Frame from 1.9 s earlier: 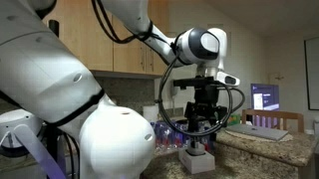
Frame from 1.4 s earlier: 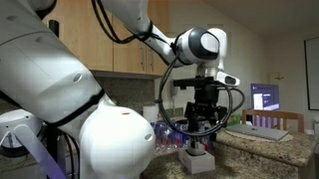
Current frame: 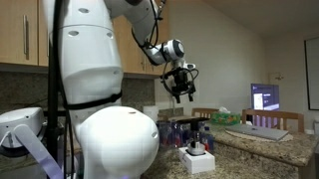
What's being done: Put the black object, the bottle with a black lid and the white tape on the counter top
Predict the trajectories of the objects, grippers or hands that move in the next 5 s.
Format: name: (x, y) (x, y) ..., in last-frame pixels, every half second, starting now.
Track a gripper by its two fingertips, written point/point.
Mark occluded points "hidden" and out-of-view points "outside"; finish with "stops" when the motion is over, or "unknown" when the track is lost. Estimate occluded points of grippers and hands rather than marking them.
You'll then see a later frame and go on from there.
long flat black object: (192, 120) (192, 120) (192, 120) (192, 120) (192, 120) (192, 120) (192, 120) (192, 120) (193, 115) (205, 114) (229, 131)
gripper: (191, 102)/(180, 104) (190, 111)/(184, 111) (191, 110)/(188, 111) (196, 111)/(191, 111) (204, 113)/(196, 112) (205, 116)/(196, 115) (204, 121)/(194, 119) (202, 124)/(195, 123) (202, 119)/(197, 118) (215, 111)/(210, 110) (250, 131)/(243, 130)

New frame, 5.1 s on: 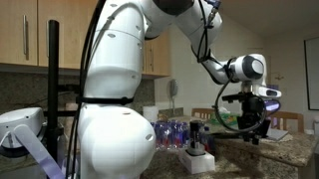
long flat black object: (235, 135) (237, 162) (238, 165) (246, 165) (258, 169) (261, 176) (259, 175) (257, 175) (256, 174) stops
gripper: (255, 144)/(247, 142) outside/(250, 176) (254, 177)/(250, 173) (253, 176)/(254, 172) outside outside outside outside outside (267, 175)/(274, 165) (236, 136)/(240, 126)

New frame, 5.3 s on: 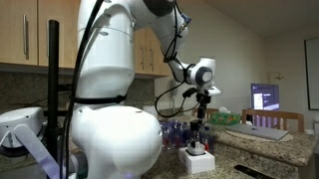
bottle with a black lid: (195, 137) (195, 137) (195, 137) (195, 137) (195, 137) (198, 133) (205, 124) (232, 131) (269, 160) (278, 175) (276, 176)
gripper: (200, 124)/(203, 118) (175, 120)/(177, 119) (181, 119)/(181, 121) (188, 123)/(189, 122) (193, 128)/(194, 126) (195, 130)/(195, 128) (200, 119)/(200, 117) (229, 116)/(228, 114) (273, 152)/(272, 147) (278, 171)/(277, 163) (280, 166)/(278, 159)

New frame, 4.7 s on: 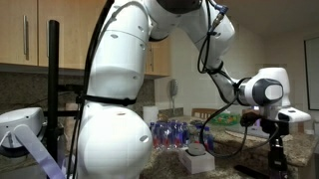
gripper: (278, 170)/(277, 162) (278, 166)/(277, 160) (273, 165)/(272, 160) (275, 166)/(273, 161) (271, 158)/(269, 150) (232, 124)/(230, 119) (193, 130)/(192, 125) (192, 146)/(192, 142) (193, 148)/(194, 144) (193, 147)/(196, 143) (193, 149)/(195, 145)

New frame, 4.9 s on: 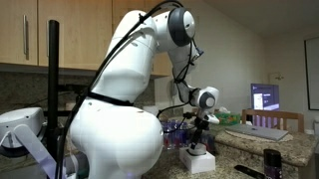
white tape roll: (197, 149) (198, 148) (198, 148) (200, 145) (214, 143) (228, 160) (230, 175) (234, 177) stops
gripper: (193, 149)/(195, 145) (194, 153)/(197, 150) (195, 154)/(196, 153) (197, 150)/(198, 150) (212, 148)/(212, 147) (226, 167)/(227, 166) outside outside outside (227, 158)/(230, 151) (199, 123)/(200, 122)

